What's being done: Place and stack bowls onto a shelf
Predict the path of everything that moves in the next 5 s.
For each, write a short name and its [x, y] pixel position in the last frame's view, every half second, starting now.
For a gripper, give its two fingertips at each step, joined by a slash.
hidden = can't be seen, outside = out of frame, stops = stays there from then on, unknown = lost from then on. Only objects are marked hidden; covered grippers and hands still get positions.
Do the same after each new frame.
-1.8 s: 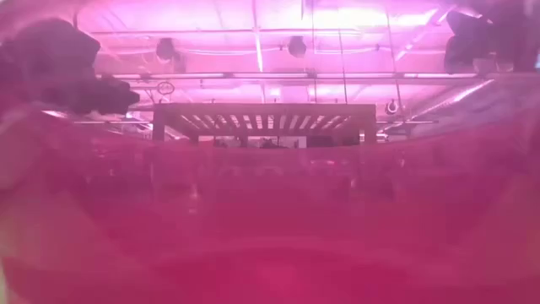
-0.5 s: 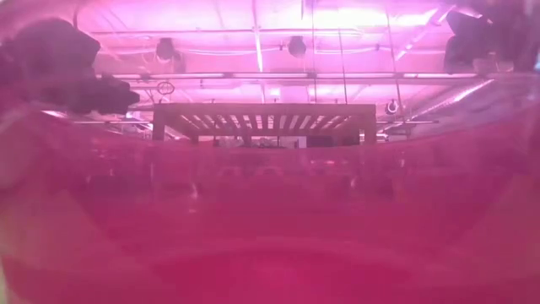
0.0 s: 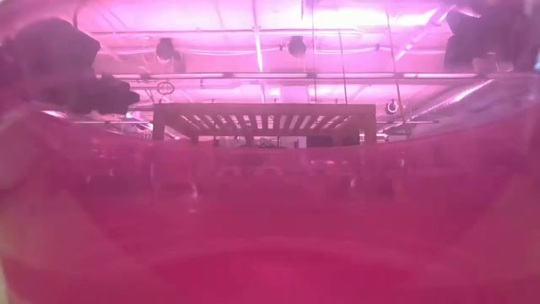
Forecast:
robot's right gripper: [472, 6]/[450, 20] [473, 2]/[451, 12] outside/[438, 4] outside outside outside [428, 63]/[428, 66] [423, 103]/[423, 104] [419, 135]/[417, 135] [410, 151]/[412, 153] [413, 164]/[415, 164]

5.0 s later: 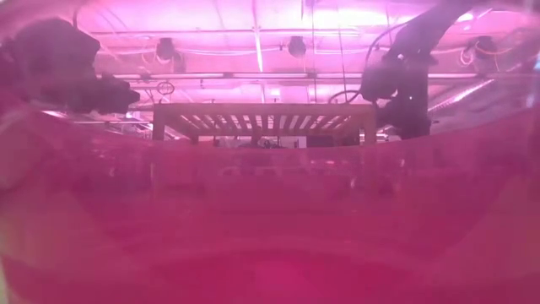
yellow bowl: hidden hidden hidden hidden hidden [345, 65] [334, 78] [315, 100] [312, 101] stops
robot's left gripper: [137, 98]/[131, 97] [137, 98]/[131, 97] [137, 99]/[131, 97] [137, 99]/[131, 97] [137, 98]/[131, 97] [137, 99]/[131, 97] [137, 98]/[131, 97] [137, 99]/[131, 97] [137, 99]/[131, 97] [137, 99]/[131, 97] [143, 81]/[137, 78]
robot's right gripper: [413, 164]/[415, 164] [414, 182]/[416, 182] [413, 183]/[414, 183] [423, 154]/[423, 154] [406, 76]/[406, 76] [368, 51]/[368, 51] [326, 68]/[326, 68] [322, 101]/[322, 101] [316, 101]/[314, 101] [311, 95]/[308, 95] [311, 40]/[309, 40]

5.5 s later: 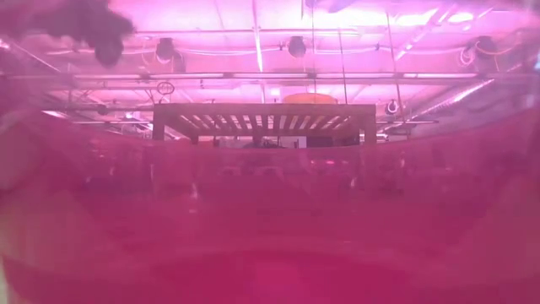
robot's left gripper: [137, 26]/[132, 19] outside outside outside [103, 9]/[103, 4] [112, 21]/[112, 18] [134, 39]/[136, 30] [155, 62]/[149, 55] [177, 112]/[165, 110] [171, 143]/[158, 143] [195, 139]/[183, 139]
robot's right gripper: [333, 11]/[332, 12] [343, 9]/[341, 10] [343, 9]/[341, 11] [344, 10]/[342, 12] [344, 10]/[342, 12] [344, 10]/[342, 12] [344, 10]/[342, 11] [350, 1]/[348, 3] outside stops

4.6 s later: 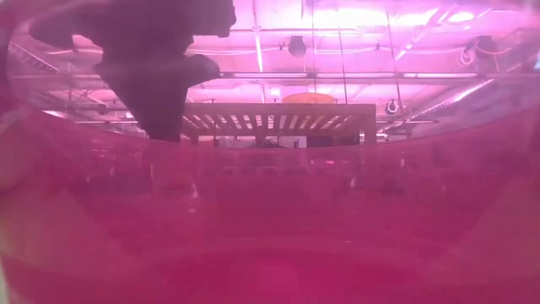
robot's left gripper: [175, 144]/[162, 144] [192, 138]/[179, 138] [184, 135]/[177, 135] [198, 140]/[196, 140] [191, 138]/[191, 138] [212, 132]/[210, 125] [204, 128]/[191, 121] [198, 147]/[178, 151] [210, 142]/[195, 150] [202, 154]/[188, 163] [206, 149]/[193, 160]

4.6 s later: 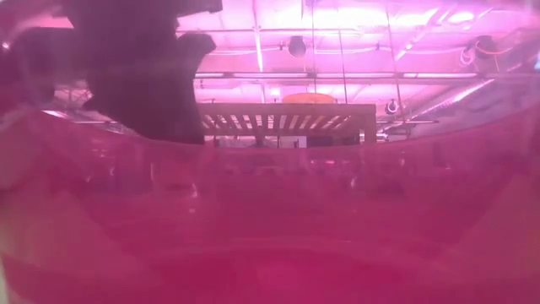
robot's left gripper: [204, 150]/[191, 160] [209, 153]/[196, 164] [203, 169]/[190, 182] [205, 170]/[192, 185] [216, 161]/[203, 176] [228, 159]/[217, 174] [227, 169]/[212, 183] [232, 169]/[219, 183] [239, 167]/[228, 180] [240, 181]/[239, 182] [235, 145]/[234, 145]
robot's right gripper: outside outside outside outside [340, 1]/[339, 3] outside outside outside stops

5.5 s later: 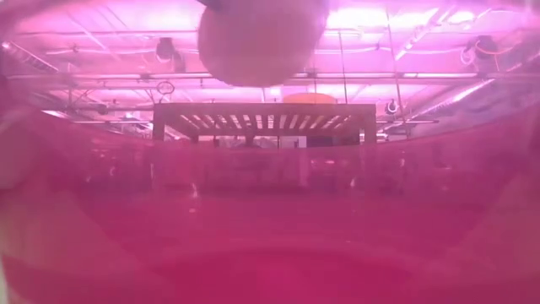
gray bowl: [262, 34] [245, 54] [235, 75] [233, 87] [231, 93] [229, 100] [229, 99] stops
robot's left gripper: [226, 13]/[226, 13] [214, 33]/[214, 33] [212, 66]/[212, 66] [214, 76]/[214, 76] [209, 97]/[209, 97] [214, 95]/[213, 96] [214, 90]/[213, 91] [216, 84]/[215, 85] stops

